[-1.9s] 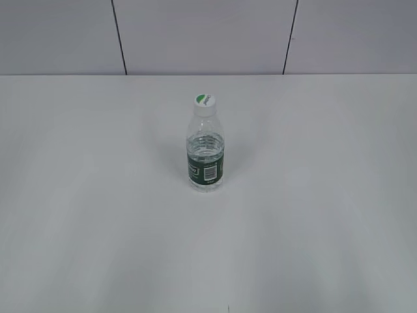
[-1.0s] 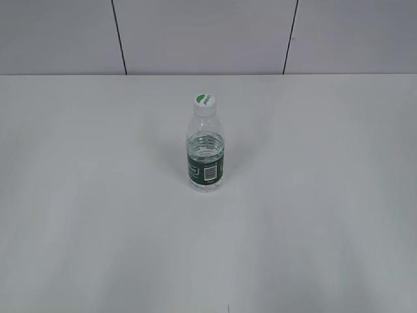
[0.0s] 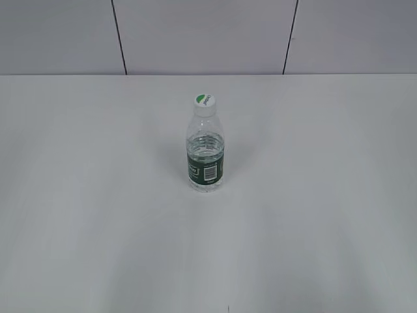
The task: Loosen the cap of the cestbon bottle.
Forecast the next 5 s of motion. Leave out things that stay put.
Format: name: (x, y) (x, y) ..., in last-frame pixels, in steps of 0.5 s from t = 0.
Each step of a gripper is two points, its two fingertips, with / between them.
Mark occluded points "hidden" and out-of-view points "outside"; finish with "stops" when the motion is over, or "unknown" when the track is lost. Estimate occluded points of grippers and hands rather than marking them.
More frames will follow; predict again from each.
robot's left gripper: outside outside outside outside/(11, 61) (64, 96)/(86, 102) (127, 115)/(136, 127) (140, 126)/(144, 140) (146, 131)/(148, 146) (170, 135)/(174, 152) (180, 148)/(185, 166) (194, 140)/(198, 160)

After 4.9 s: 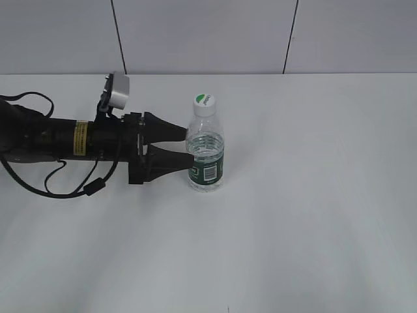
robot's left gripper: (190, 139)/(194, 158) (210, 152)/(213, 171) (228, 156)/(231, 176) (228, 155)/(231, 176) (228, 157)/(231, 173) (228, 157)/(231, 173) (228, 158)/(231, 174) (229, 159)/(231, 175) stops
robot's right gripper: outside outside outside outside outside outside outside outside (388, 85)/outside (359, 63)/(391, 70) (292, 77)/(324, 84)

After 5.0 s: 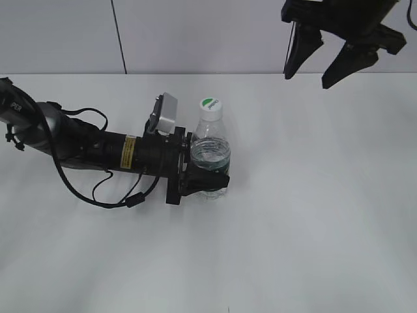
robot's right gripper: (288, 78)/(320, 85) (238, 89)/(269, 95) (212, 97)/(244, 104) (204, 95)/(236, 103) (200, 96)/(232, 102) (196, 105)/(229, 109) (196, 114)/(224, 117) (200, 117)/(221, 118) (203, 120)/(219, 114) (206, 123)/(216, 111) (210, 124)/(212, 109)

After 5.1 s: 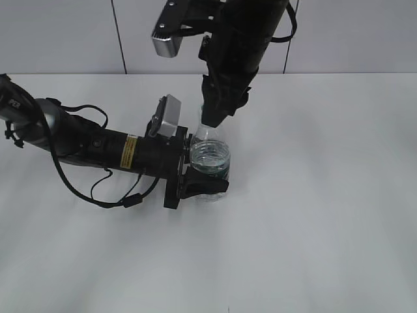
robot's right gripper: (211, 124)/(211, 109) (213, 125)/(210, 109) (211, 125)/(208, 109) (212, 130)/(207, 109) (208, 127)/(205, 103) (195, 102)/(206, 82) (191, 96)/(220, 91) (190, 101)/(220, 99) (193, 110)/(223, 108) (195, 114)/(225, 112) (200, 114)/(219, 113)

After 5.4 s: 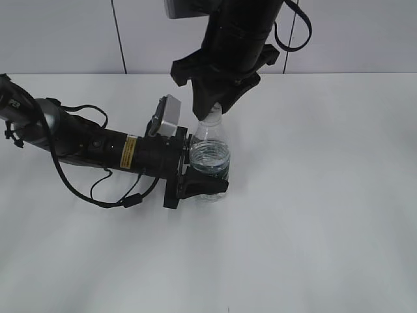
robot's right gripper: (201, 117)/(217, 111) (205, 119)/(213, 107) (209, 119)/(210, 105) (209, 119)/(209, 104) (208, 121)/(208, 103) (205, 122)/(206, 101) (202, 100)/(208, 80) (214, 85)/(235, 72) (204, 78)/(233, 75) (204, 74)/(235, 79) (198, 86)/(228, 91)

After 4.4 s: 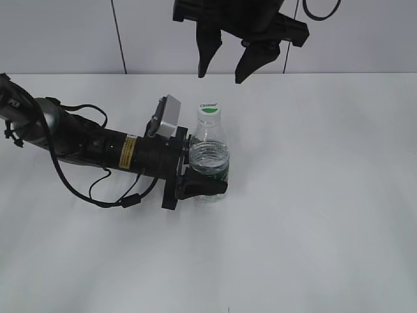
robot's right gripper: (202, 75)/(233, 79) (200, 84)/(230, 89) (193, 94)/(224, 99) (189, 103)/(219, 108) (190, 104)/(219, 109) (188, 109)/(218, 112) (191, 111)/(217, 113) (196, 120)/(218, 121) (197, 122)/(218, 119) (201, 126)/(213, 115) (207, 128)/(209, 112)

